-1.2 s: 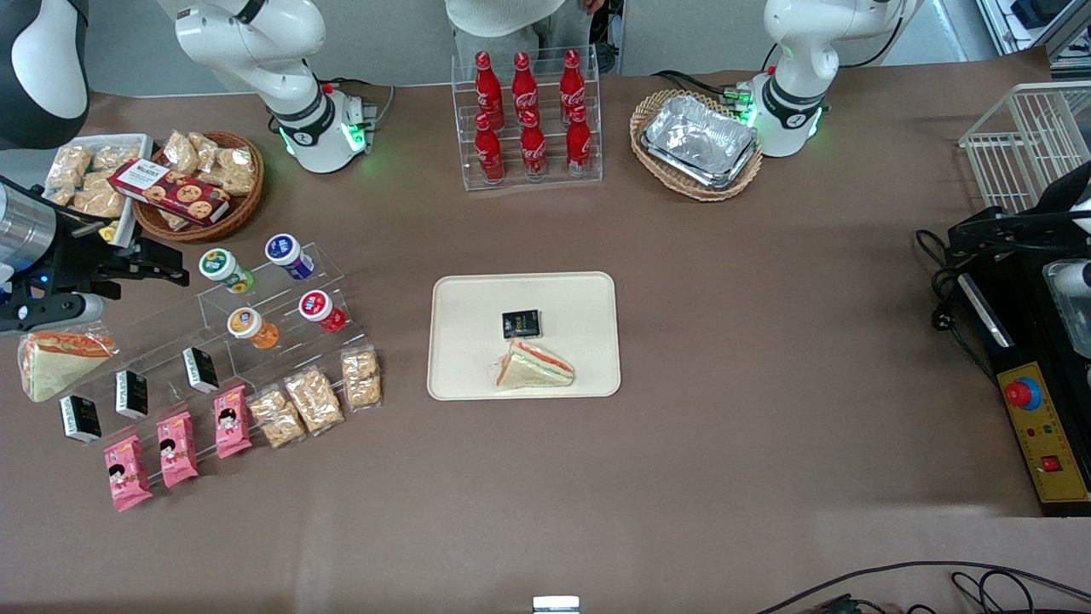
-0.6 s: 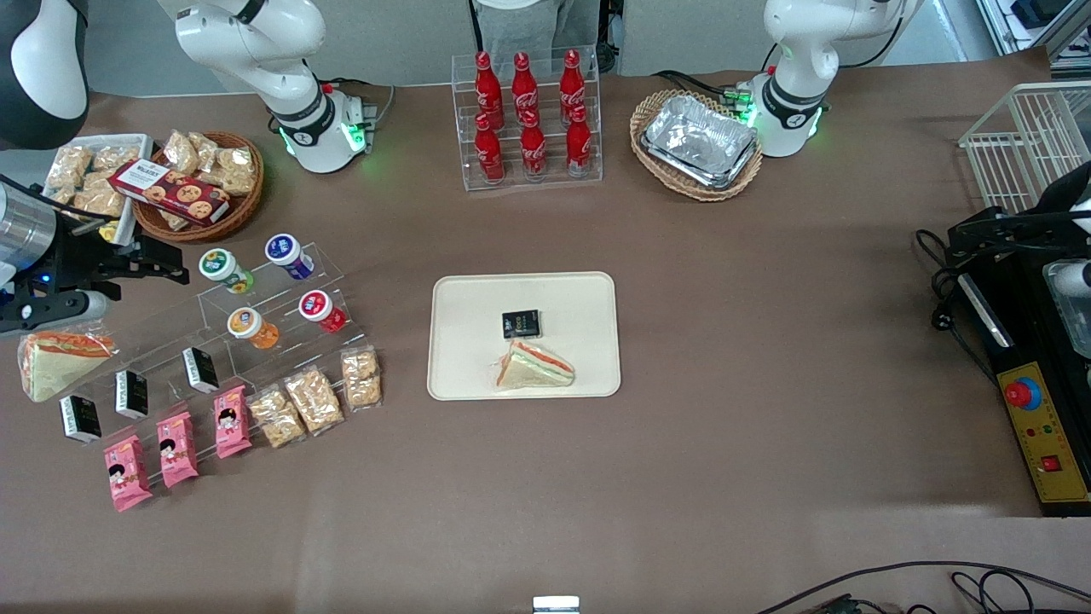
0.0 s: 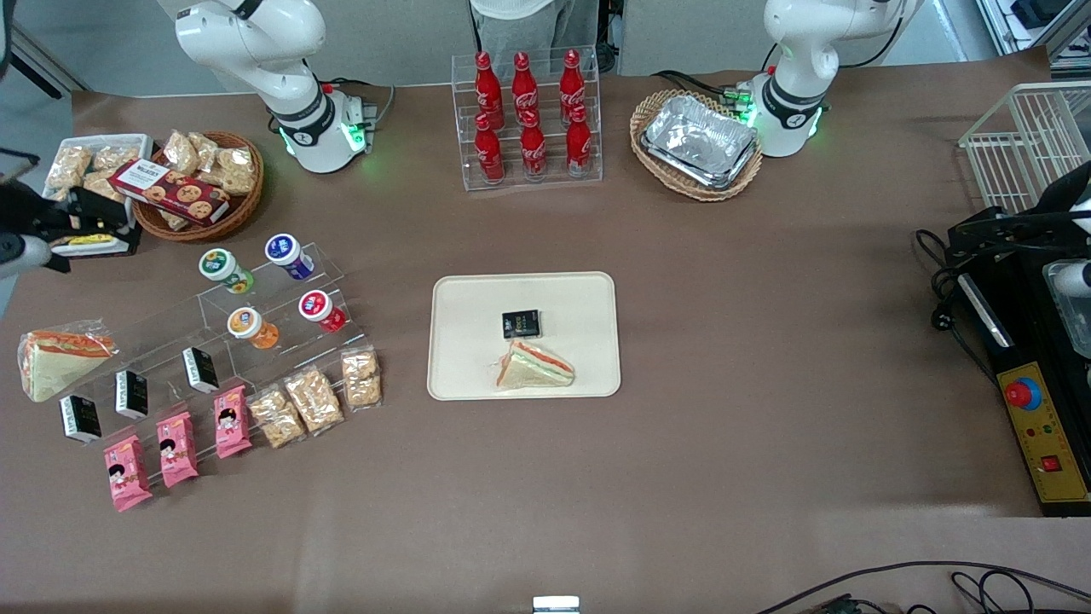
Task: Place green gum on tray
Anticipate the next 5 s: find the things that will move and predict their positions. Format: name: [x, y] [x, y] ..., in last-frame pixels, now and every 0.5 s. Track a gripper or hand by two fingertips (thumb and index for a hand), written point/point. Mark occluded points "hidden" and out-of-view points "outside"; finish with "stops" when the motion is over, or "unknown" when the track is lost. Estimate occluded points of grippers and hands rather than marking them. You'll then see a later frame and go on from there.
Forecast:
green gum bottle: [225, 269] [225, 269] [225, 269] [225, 269] [225, 269] [225, 270] [222, 271] [215, 266] [240, 252] [264, 238] [362, 249]
human hand on the left: outside outside outside outside outside outside outside outside outside [557, 27]/[551, 38] [537, 34]/[528, 44]
gripper: [74, 263]/[136, 238] [117, 255]/[173, 231] [165, 271]/[216, 251] [189, 272]/[237, 253] [194, 270]/[241, 252] [199, 273]/[240, 257] [208, 272]/[237, 261] [180, 268]/[211, 257] [121, 247]/[157, 233] [175, 240]/[213, 229] [350, 233]/[386, 229]

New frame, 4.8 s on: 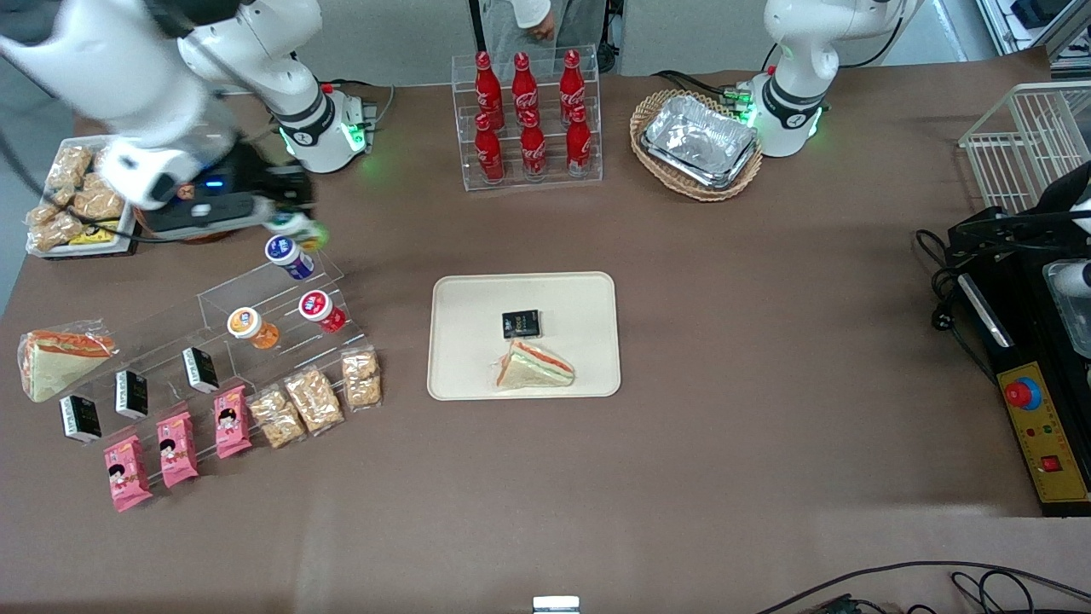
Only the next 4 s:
green gum bottle: [302, 230] [419, 274] [444, 311] [449, 313] stops
human hand on the left: [552, 29]/[544, 39] [520, 40]/[512, 50] [506, 50]/[498, 60] [505, 50]/[497, 61] [505, 51]/[496, 61] outside outside outside [515, 49]/[506, 61]
gripper: [277, 221]/[314, 214] [397, 261]/[432, 259] [429, 306]/[459, 304] [440, 316]/[468, 314] [435, 312]/[479, 309] [435, 313]/[479, 310] [426, 287]/[478, 283] [398, 251]/[458, 245] [248, 280]/[313, 262]

